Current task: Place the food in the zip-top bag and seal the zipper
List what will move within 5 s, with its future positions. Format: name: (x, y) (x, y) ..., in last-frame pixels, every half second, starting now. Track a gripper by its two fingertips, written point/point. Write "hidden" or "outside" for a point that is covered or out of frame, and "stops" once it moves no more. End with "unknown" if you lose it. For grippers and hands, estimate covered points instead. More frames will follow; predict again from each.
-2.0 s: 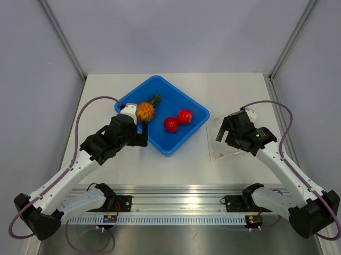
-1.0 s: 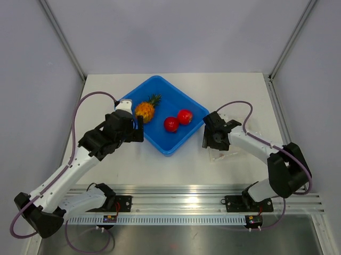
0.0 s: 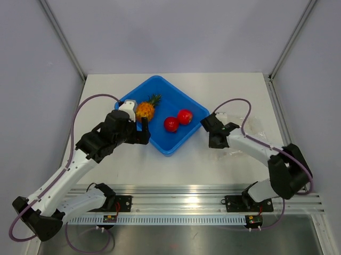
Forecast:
clear zip-top bag: (238, 136) (227, 133) (226, 138) (226, 138) (224, 138) (221, 138) (220, 138) (225, 135) (211, 134) (222, 131) (234, 124)
robot's left gripper: (131, 132)/(150, 135) (170, 136)/(185, 139) (194, 131)/(208, 131) (204, 136)/(211, 136) (207, 136)/(207, 136) (202, 135)/(202, 135) (201, 134)/(201, 134) (203, 118)/(215, 125) (173, 109)/(186, 114) (171, 111)/(184, 115) (168, 112)/(183, 116)
robot's right gripper: (217, 145)/(217, 145) (224, 138)/(224, 138) (226, 143)/(226, 143) (225, 144)/(225, 144) (221, 141)/(227, 142) (219, 134)/(226, 136) (228, 130)/(228, 130) (236, 130)/(236, 130) (235, 129)/(235, 129) (231, 128)/(231, 128) (235, 118)/(235, 118)

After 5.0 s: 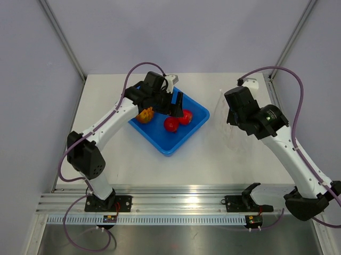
clear zip-top bag: (234, 123) (230, 137) (226, 137) (226, 140) (224, 140) stops
robot's left gripper: (168, 112)/(183, 115) (174, 117)/(189, 120) (198, 129)/(210, 131) (206, 136)/(206, 136) (203, 137)/(203, 137) (200, 131)/(200, 131) (199, 130)/(200, 130) (194, 127)/(203, 132) (183, 116)/(194, 120) (163, 118)/(179, 120) (162, 124)/(176, 126)
robot's right gripper: (234, 116)/(234, 116) (227, 129)/(227, 129) (225, 129)/(225, 129) (224, 132)/(225, 133) (225, 131)/(225, 131) (228, 133)/(228, 133) (230, 133)/(230, 133) (227, 133)/(227, 133) (226, 132)/(226, 132) stops

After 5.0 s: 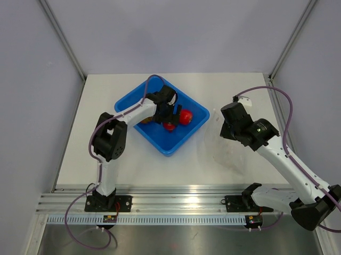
red pomegranate: (170, 124) (171, 111) (182, 111) (204, 127) (221, 151) (226, 152) stops
red-orange pomegranate: (185, 117) (185, 117) (185, 117) hidden (185, 117) (185, 117) (185, 117) (184, 117) (184, 116) (190, 112) (203, 125)
robot's left gripper: (161, 123)/(176, 126) (162, 117)/(174, 119) (181, 117)/(192, 121) (198, 129)/(208, 132) (199, 131)/(214, 135) (185, 119)/(197, 122) (175, 119)/(192, 121) (176, 116)/(192, 118) (172, 118)/(185, 119) (177, 109)/(190, 112) (196, 130)/(207, 133)
robot's right gripper: (225, 131)/(225, 131) (224, 131)/(224, 131) (221, 129)/(221, 129) (218, 129)/(218, 129) (219, 129)/(219, 129) (220, 130)/(220, 130) (221, 131)/(221, 131) (221, 131)/(221, 131) (220, 131)/(220, 131) (215, 129)/(215, 129) (216, 129)/(216, 129)

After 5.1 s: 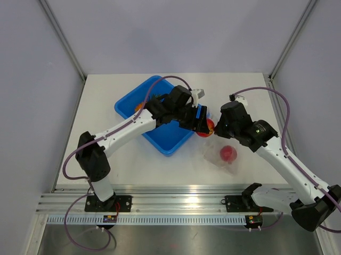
clear zip-top bag: (218, 141) (214, 142) (215, 142) (215, 142) (216, 140) (220, 137) (219, 140) (217, 139) (215, 137) (212, 136) (212, 136)
red pomegranate: (228, 154) (225, 150) (222, 150) (218, 146) (217, 142) (220, 140) (221, 142) (218, 144) (218, 143) stops
red-orange pomegranate: (205, 127) (213, 151) (210, 152) (212, 153) (215, 154) (220, 155) (222, 157) (220, 161) (219, 159) stops
robot's left gripper: (197, 129)/(208, 132) (196, 129)/(211, 134) (190, 137)/(200, 140) (203, 135)/(203, 135) (209, 138)/(209, 138) (210, 142)/(210, 142) (203, 134)/(203, 134) (211, 134)/(211, 134) (191, 126)/(200, 133) (157, 102)/(171, 107) (146, 99)/(160, 105)
robot's right gripper: (216, 129)/(216, 129) (218, 129)/(218, 129) (220, 129)/(220, 129) (228, 124)/(228, 124) (231, 131)/(231, 131) (232, 137)/(232, 137) (234, 130)/(234, 130) (230, 128)/(230, 128) (225, 125)/(225, 125) (222, 124)/(222, 124) (219, 124)/(219, 124)

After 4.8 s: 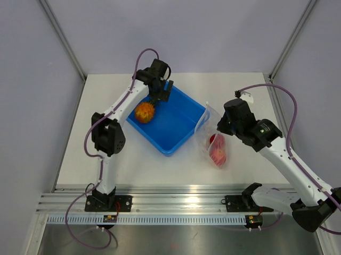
clear zip-top bag: (212, 136) (212, 136) (212, 136) (213, 136) (214, 137) (212, 137) (211, 138) (206, 144) (208, 145) stops
red-orange pomegranate: (218, 157) (218, 157) (217, 157) (219, 157) (219, 157) (217, 158) (217, 158) (209, 158) (212, 159) stops
toy pineapple: (147, 109) (147, 109) (148, 109) (156, 107) (161, 105) (171, 100) (193, 102) (206, 111) (209, 118) (210, 122) (210, 123)
robot's left gripper: (147, 95)/(163, 100) (149, 95)/(161, 100) (152, 99)/(157, 101) (154, 100)/(154, 100) (162, 92)/(162, 92) (175, 80)/(175, 80) (196, 84)/(196, 84) (208, 92)/(208, 92) (214, 103)/(214, 103) (215, 106)/(215, 106) (215, 106)/(215, 106)
robot's right gripper: (219, 124)/(219, 124) (218, 125)/(218, 125) (218, 126)/(218, 126) (221, 126)/(221, 126) (221, 128)/(221, 128) (215, 128)/(215, 128) (214, 127)/(214, 127) (216, 126)/(216, 126) (218, 128)/(218, 128) (217, 132)/(217, 132) (218, 132)/(218, 132)

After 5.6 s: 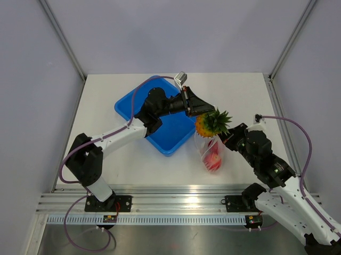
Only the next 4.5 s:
clear zip-top bag: (209, 147) (210, 146) (211, 145) (211, 145) (210, 145) (207, 143) (209, 140) (204, 142) stops
red pomegranate: (215, 147) (215, 146) (215, 147) (216, 149) (219, 149) (222, 147) (223, 144) (219, 143) stops
red-orange pomegranate: (213, 162) (213, 162) (213, 163) (212, 165) (213, 164) (214, 164) (220, 157) (214, 160) (220, 160) (216, 159)
toy pineapple: (211, 124) (211, 124) (211, 126) (210, 129) (207, 134) (204, 143) (205, 141) (203, 143) stops
robot's left gripper: (214, 108)/(214, 108) (214, 108)/(214, 108) (213, 111)/(213, 111) (210, 114)/(210, 114) (208, 123)/(208, 123) (208, 127)/(208, 127) (210, 129)/(216, 127) (203, 122)/(209, 123) (195, 127)/(205, 130) (195, 131)/(204, 134)
robot's right gripper: (218, 131)/(218, 131) (220, 131)/(220, 131) (221, 132)/(221, 132) (221, 134)/(221, 134) (222, 128)/(222, 128) (218, 125)/(218, 125) stops

